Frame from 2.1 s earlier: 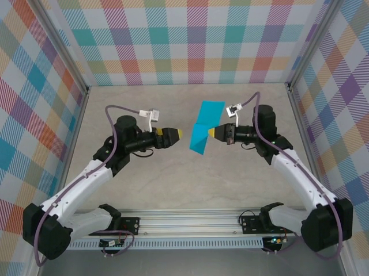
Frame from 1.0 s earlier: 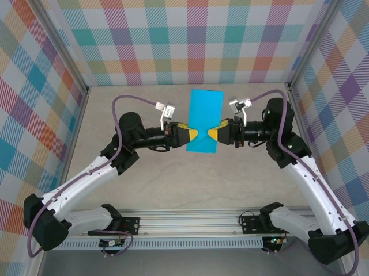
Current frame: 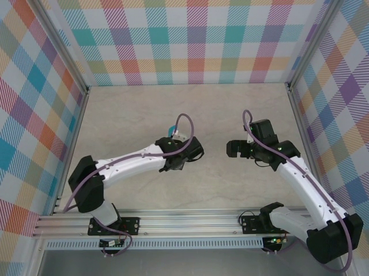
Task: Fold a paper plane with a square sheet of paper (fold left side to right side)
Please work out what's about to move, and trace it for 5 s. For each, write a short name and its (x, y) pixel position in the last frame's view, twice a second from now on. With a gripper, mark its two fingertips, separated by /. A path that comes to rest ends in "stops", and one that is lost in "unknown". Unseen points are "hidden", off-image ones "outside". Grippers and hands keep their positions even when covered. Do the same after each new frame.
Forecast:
blue sheet of paper: (176, 144) (186, 158) (190, 160) (192, 159) (195, 158) stops
robot's left gripper: (169, 156)/(169, 156) (187, 163)/(187, 163) (198, 159)/(209, 161) (174, 146)/(189, 143) (174, 150)/(186, 145) (177, 155)/(188, 150) (182, 156)/(192, 151) (185, 156)/(193, 152) (186, 158)/(193, 155) (184, 162)/(191, 159) (188, 165)/(193, 163)
robot's right gripper: (230, 148)/(251, 148) (232, 153)/(253, 155) (233, 153)/(253, 158) (207, 151)/(216, 153) (196, 138)/(203, 140) (196, 142)/(203, 144) stops

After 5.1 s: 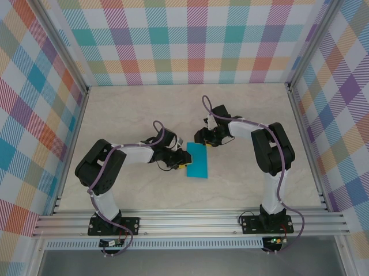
robot's left gripper: (188, 165)/(192, 163) (189, 166)/(189, 166) (189, 166)/(189, 166) (189, 166)/(189, 166) (190, 166)/(190, 166) (190, 165)/(190, 165) (190, 165)/(190, 165) (182, 162)/(188, 159) (195, 149)/(200, 148) (200, 153)/(204, 152) (200, 154)/(203, 153)
robot's right gripper: (195, 143)/(202, 144) (195, 141)/(205, 142) (207, 165)/(217, 161) (193, 187)/(202, 176) (184, 185)/(190, 172) (186, 180)/(189, 173) (188, 175)/(188, 175) (190, 176)/(190, 176) (190, 176)/(190, 176) (191, 176)/(191, 176) (194, 169)/(194, 169)

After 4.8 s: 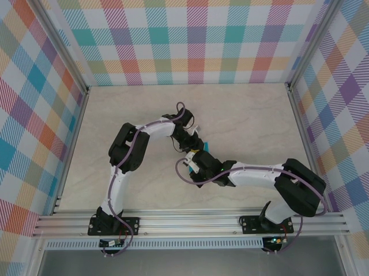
robot's right gripper: (192, 173)/(192, 173) (198, 167)/(198, 167) (204, 166)/(204, 166) (207, 164)/(207, 164) stops

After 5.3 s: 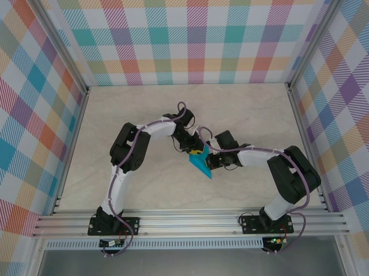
robot's left gripper: (200, 154)/(203, 153) (200, 154)/(204, 153) (199, 146)/(203, 145) (195, 152)/(198, 151) (200, 157)/(203, 156) (197, 162)/(200, 161) stops
robot's right gripper: (207, 163)/(207, 163) (207, 163)/(207, 163) (206, 163)/(206, 163) (206, 163)/(206, 163) (206, 163)/(206, 163) (206, 163)/(206, 163) (206, 162)/(208, 162) (202, 165)/(205, 165) (198, 174)/(201, 174) (200, 172)/(204, 172) (202, 172)/(205, 172)

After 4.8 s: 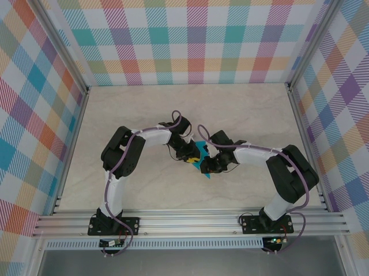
robot's left gripper: (197, 162)/(200, 161) (197, 162)/(200, 161) (194, 156)/(197, 155) (193, 160)/(195, 159) (201, 166)/(202, 166) (201, 167)/(201, 167) (197, 165)/(198, 165) (185, 154)/(186, 154) (198, 163)/(199, 162) (198, 166)/(200, 166) (194, 165)/(196, 164)

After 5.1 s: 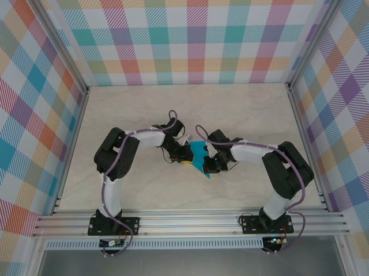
robot's left gripper: (191, 162)/(192, 162) (183, 156)/(185, 155) (198, 163)/(199, 162) stops
robot's right gripper: (206, 172)/(206, 172) (206, 172)/(206, 172) (206, 172)/(206, 172) (207, 171)/(207, 171) (200, 174)/(200, 174) (202, 174)/(202, 174) (204, 175)/(204, 175) (213, 180)/(213, 180) (204, 172)/(204, 172) (205, 173)/(205, 173) (210, 178)/(211, 178)

